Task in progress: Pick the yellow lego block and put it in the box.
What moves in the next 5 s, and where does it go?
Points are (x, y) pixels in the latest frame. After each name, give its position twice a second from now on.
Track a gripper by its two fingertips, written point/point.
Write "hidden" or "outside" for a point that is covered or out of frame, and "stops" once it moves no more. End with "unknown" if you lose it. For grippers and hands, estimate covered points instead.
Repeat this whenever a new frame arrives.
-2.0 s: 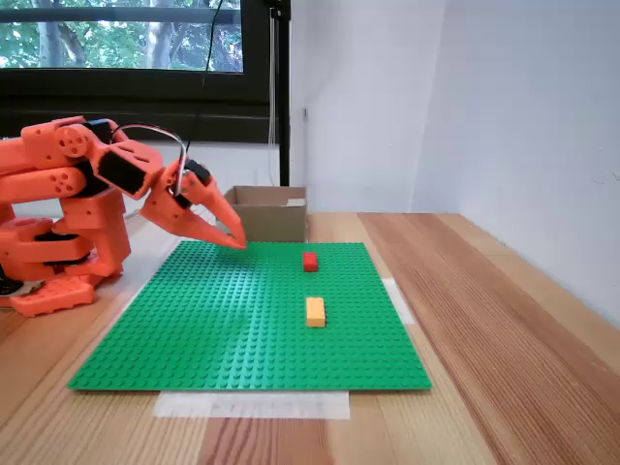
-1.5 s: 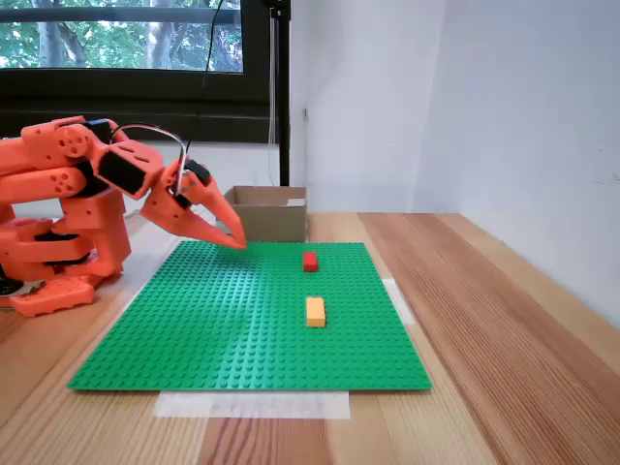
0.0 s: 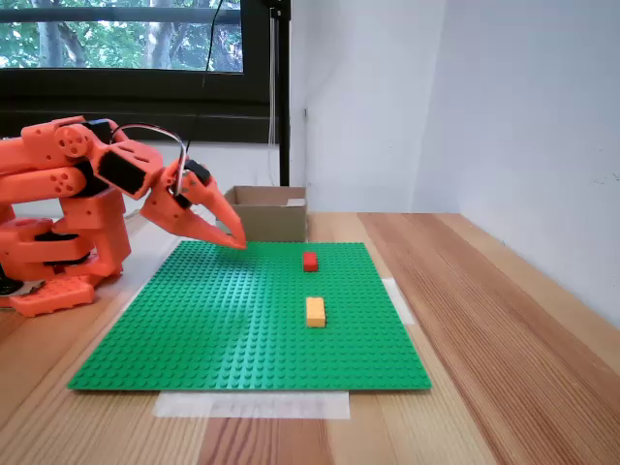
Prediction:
gripper: (241, 261)/(241, 261) (241, 261)/(241, 261) (241, 261)/(241, 261) (241, 261)/(241, 261) (242, 257)/(242, 257) (232, 255)/(232, 255) (239, 240)/(239, 240) (260, 236)/(260, 236) (275, 244)/(275, 244) (292, 264)/(292, 264) (303, 280)/(303, 280)

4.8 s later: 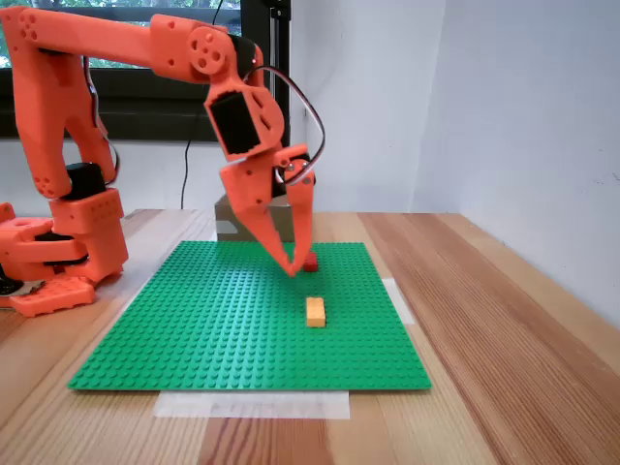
gripper: (296, 277)/(296, 277) (301, 287)/(301, 287) (300, 296)/(308, 295) (302, 301)/(319, 298) (309, 300)/(329, 295) (316, 307)/(341, 302) (317, 311)/(345, 306) (315, 304)/(346, 300) (297, 301)/(331, 298) (290, 311)/(327, 308) (296, 322)/(331, 319)

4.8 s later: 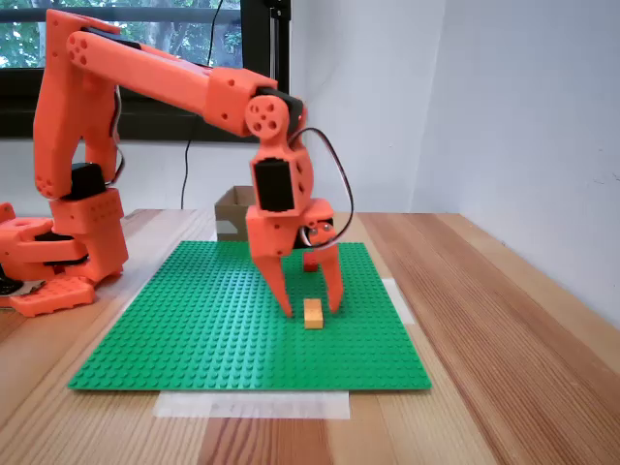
yellow lego block: (313, 314) (313, 314) (313, 314) (313, 314) (313, 313) (313, 311) (312, 283) (309, 240) (298, 198) (284, 160) (263, 156)
gripper: (292, 320)/(328, 317) (295, 321)/(328, 318) (295, 319)/(324, 318) (304, 322)/(321, 320) (305, 323)/(319, 322) (304, 323)/(317, 322) (306, 298)/(320, 296) (305, 249)/(318, 246) (300, 199)/(311, 193) (282, 166)/(290, 161) (259, 162)/(265, 157)

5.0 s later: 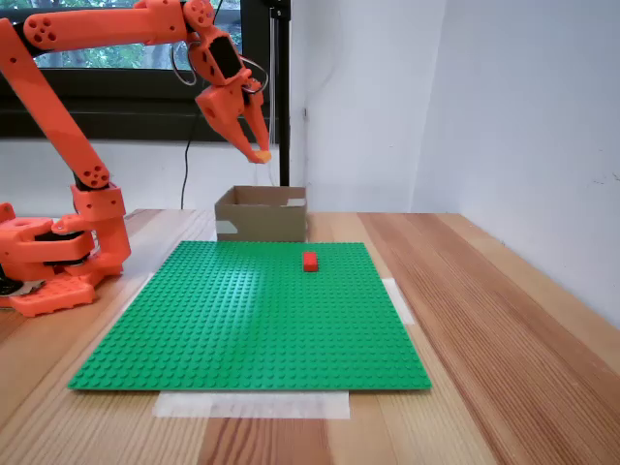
yellow lego block: (263, 156) (264, 183) (263, 208) hidden hidden hidden hidden hidden hidden hidden hidden
gripper: (259, 162)/(265, 157) (260, 188)/(266, 184) (260, 214)/(266, 211) (257, 223)/(263, 220) (255, 222)/(264, 218) (267, 185)/(271, 182) (280, 152)/(280, 152) (270, 176)/(270, 175) (258, 226)/(258, 226) (247, 253)/(247, 253) (242, 258)/(242, 258)

